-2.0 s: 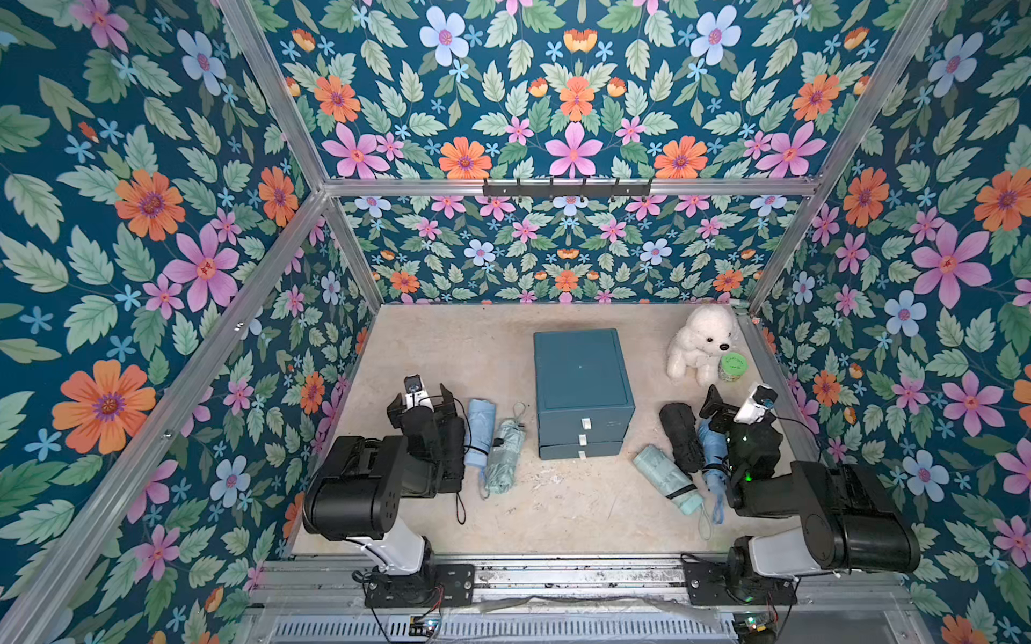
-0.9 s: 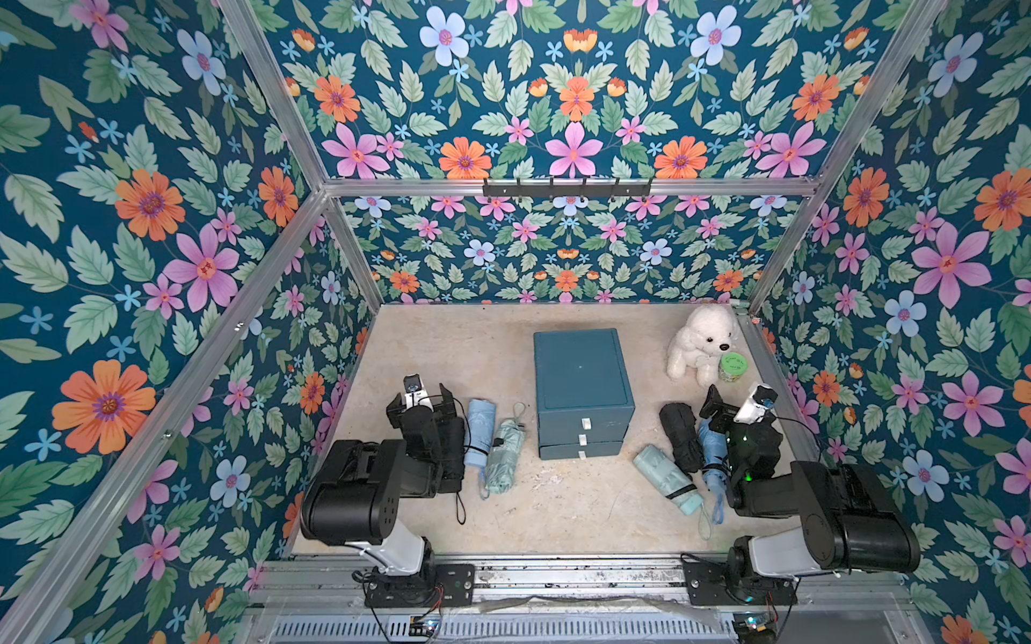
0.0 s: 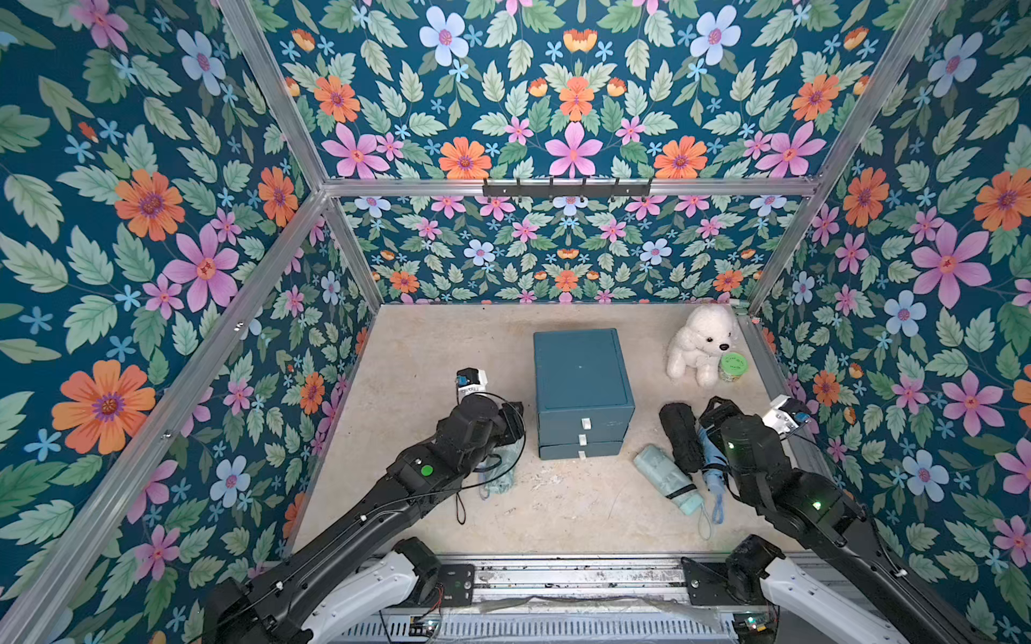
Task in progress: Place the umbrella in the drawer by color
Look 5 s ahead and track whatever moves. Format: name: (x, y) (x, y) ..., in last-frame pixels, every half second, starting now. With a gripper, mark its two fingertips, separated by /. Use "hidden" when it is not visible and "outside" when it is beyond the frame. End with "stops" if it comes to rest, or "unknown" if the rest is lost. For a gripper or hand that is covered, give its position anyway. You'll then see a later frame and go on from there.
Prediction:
teal drawer with white tab: (583, 385) (583, 385) (583, 385) (582, 377) (582, 373) (583, 379) (585, 398) (586, 416) (586, 422) stops
robot's left gripper: (494, 410)/(519, 403) (522, 386)/(546, 380) (528, 385)/(550, 382) (535, 375)/(550, 373) (535, 376)/(551, 373) (536, 368)/(546, 366) (536, 367)/(545, 365) (536, 367)/(545, 364) (536, 367)/(545, 365) (525, 369)/(539, 365) (522, 377)/(542, 372)
robot's right gripper: (709, 400)/(737, 428) (591, 428)/(616, 433) (584, 419)/(601, 422) (583, 412)/(584, 412) (587, 408)/(588, 408) (586, 416)/(588, 416) (588, 446)/(590, 446) (592, 467)/(593, 467) (587, 470)/(590, 471) (628, 422)/(652, 429) (671, 436)/(690, 444)

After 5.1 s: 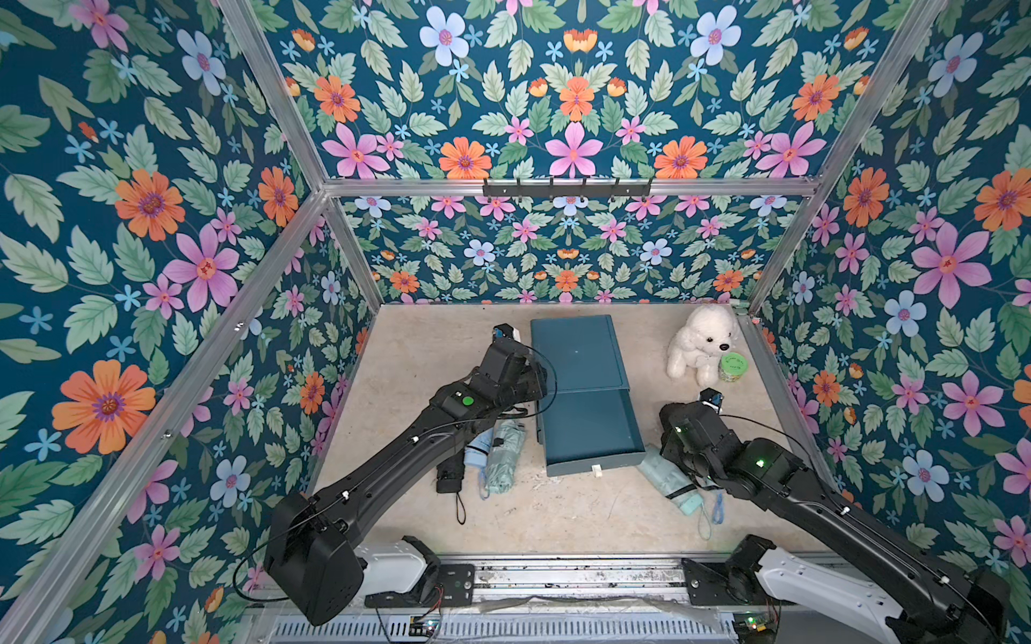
black folded umbrella: (681, 436) hidden hidden (682, 436) (683, 431) (680, 382) (605, 393) (585, 431) (579, 436) (572, 431) (563, 421)
robot's right gripper: (662, 437)/(676, 443) (633, 434)/(642, 436) (658, 432)/(683, 443) (677, 444)/(701, 456) (682, 445)/(684, 446) (687, 401)/(690, 402) (610, 396)/(612, 396) (598, 453)/(599, 453) (583, 437)/(586, 438) (579, 437)/(581, 438) (564, 419)/(566, 420)

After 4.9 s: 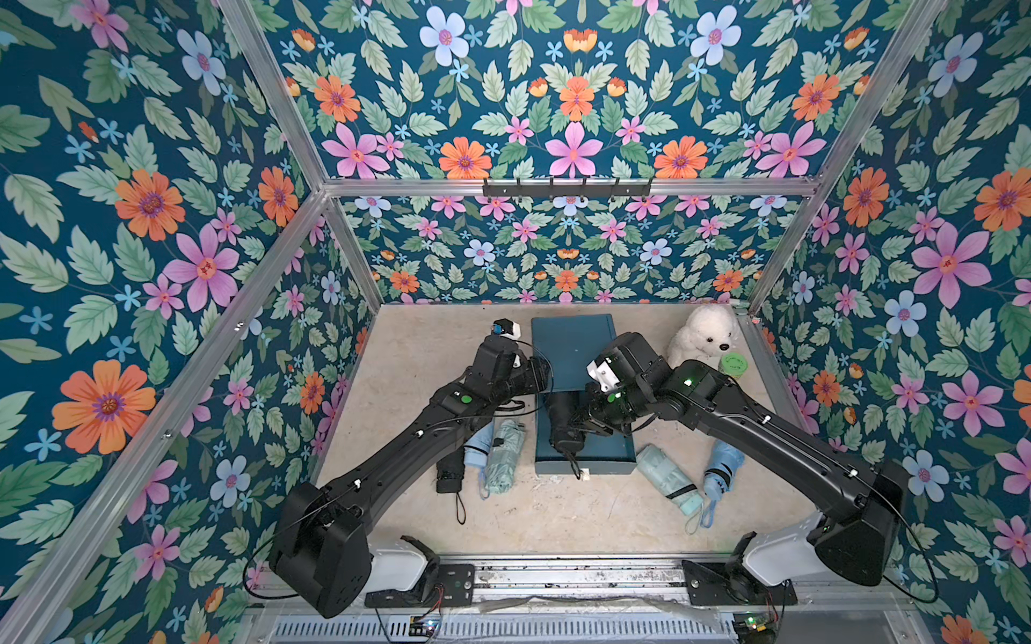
black folded umbrella: (449, 452) (449, 452) (449, 452) (449, 452) (449, 452) (449, 452) (450, 452) (451, 452) (451, 447) (442, 435) (458, 403)
robot's left gripper: (526, 368)/(547, 365) (530, 369)/(548, 365) (530, 369)/(548, 366) (521, 361)/(546, 357) (525, 371)/(548, 367) (527, 367)/(549, 363) (442, 391)/(470, 378) (429, 444)/(449, 430) (437, 437)/(441, 433) (415, 400)/(417, 399) (460, 362)/(461, 361)
robot's right gripper: (569, 422)/(571, 423) (556, 414)/(558, 415) (542, 418)/(557, 423) (564, 416)/(585, 419) (552, 443)/(572, 440) (556, 450)/(574, 446) (571, 426)/(591, 423) (566, 434)/(584, 433) (568, 433)/(585, 434) (545, 437)/(561, 437) (500, 408)/(523, 406)

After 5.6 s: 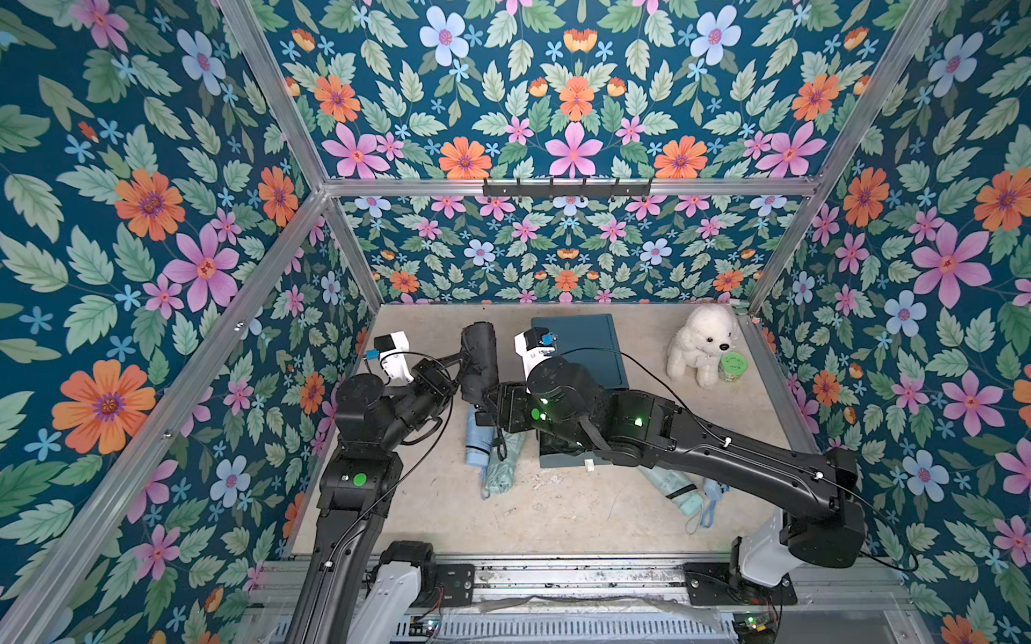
black folded umbrella: (478, 362) (480, 365) (522, 386) (594, 426) (592, 440) (593, 422) (594, 415) (596, 411) (596, 402) stops
teal drawer with white tab: (585, 419) (585, 419) (585, 419) (585, 419) (585, 418) (585, 414) (588, 410) (590, 408) (591, 406) (591, 403) (588, 396)
robot's left gripper: (467, 355)/(468, 354) (468, 358)/(469, 356) (460, 363)/(471, 348) (512, 390)/(532, 380) (533, 391)/(548, 386) (535, 383)/(545, 380) (535, 379)/(542, 378) stops
robot's right gripper: (483, 393)/(507, 390) (483, 394)/(491, 393) (527, 383)/(533, 383) (603, 451)/(607, 454) (592, 442)/(596, 447) (594, 429)/(597, 434) (585, 425)/(589, 429) (592, 428)/(595, 434) (588, 405)/(591, 410) (595, 404)/(599, 408) (586, 396)/(604, 404)

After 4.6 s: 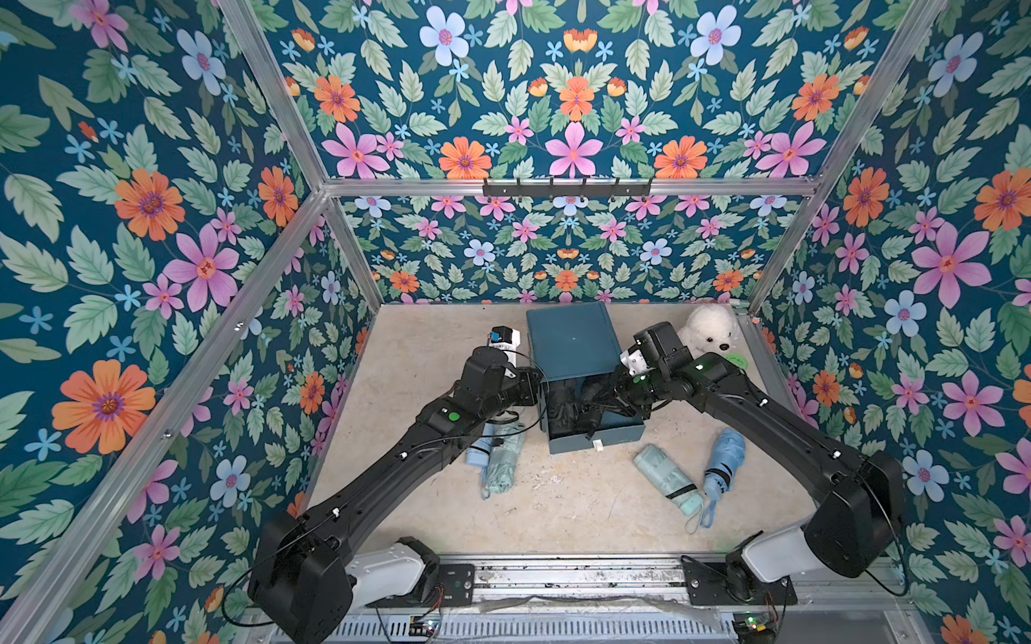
black folded umbrella: (561, 409) (559, 406) (561, 406) (561, 406) (561, 406) (560, 404) (556, 397) (553, 381) (553, 370) hidden hidden
black folded umbrella: (601, 398) (598, 398) (596, 399) (596, 399) (596, 399) (595, 397) (593, 391) (590, 377) (590, 367) hidden hidden
teal drawer with white tab: (591, 402) (588, 396) (588, 396) (588, 396) (588, 396) (587, 394) (584, 388) (580, 374) (578, 359) stops
robot's left gripper: (536, 374)/(541, 374) (537, 374)/(542, 374) (537, 374)/(542, 373) (529, 374)/(544, 374) (502, 356)/(528, 347) (526, 355)/(544, 350) (529, 345)/(542, 344) stops
robot's right gripper: (593, 401)/(598, 405) (593, 395)/(612, 403) (588, 411)/(589, 411) (583, 398)/(595, 400) (588, 456)/(611, 450) (592, 458)/(617, 457) (584, 438)/(600, 438) (574, 408)/(587, 408) (570, 395)/(574, 394) (555, 387)/(572, 385) (579, 402)/(595, 404)

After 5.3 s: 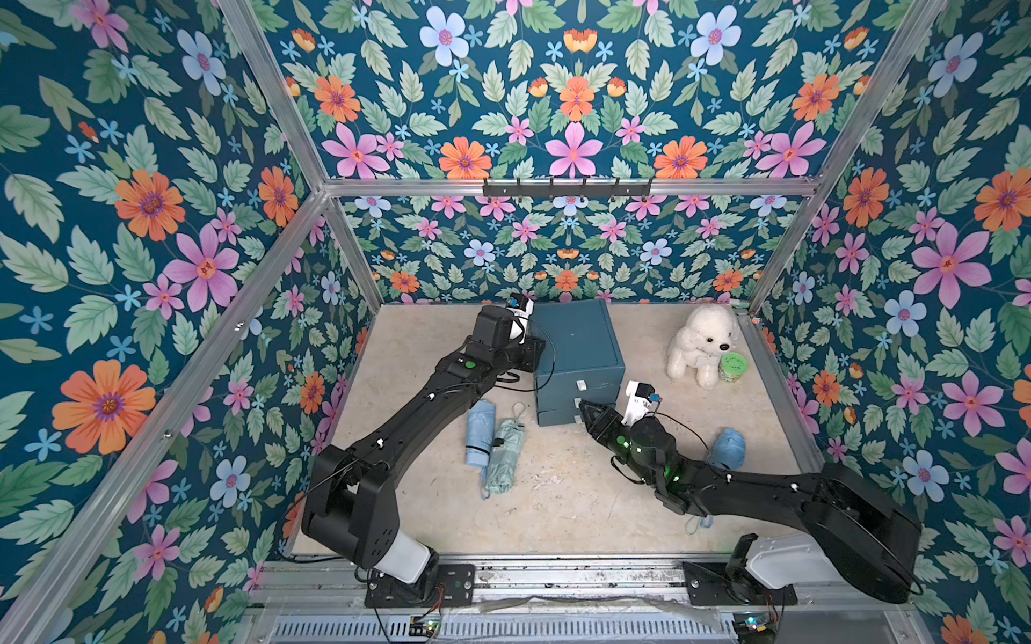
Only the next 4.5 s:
teal drawer with white tab: (577, 372) (577, 372) (577, 372) (577, 380) (578, 406) (578, 423) stops
robot's left gripper: (528, 343)/(542, 346) (526, 345)/(541, 347) (526, 345)/(540, 347) (527, 346)/(542, 348) (528, 347)/(543, 348) (529, 346)/(544, 347) (529, 346)/(544, 347) (526, 345)/(543, 346) (514, 348)/(536, 347) (523, 365)/(544, 363)
robot's right gripper: (581, 403)/(589, 408) (575, 404)/(578, 411) (579, 402)/(580, 406) (577, 411)/(577, 412) (580, 447)/(581, 448) (583, 468)/(584, 469) (584, 477)/(586, 478) (580, 467)/(600, 473) (678, 411)/(706, 428) (715, 451)/(737, 473)

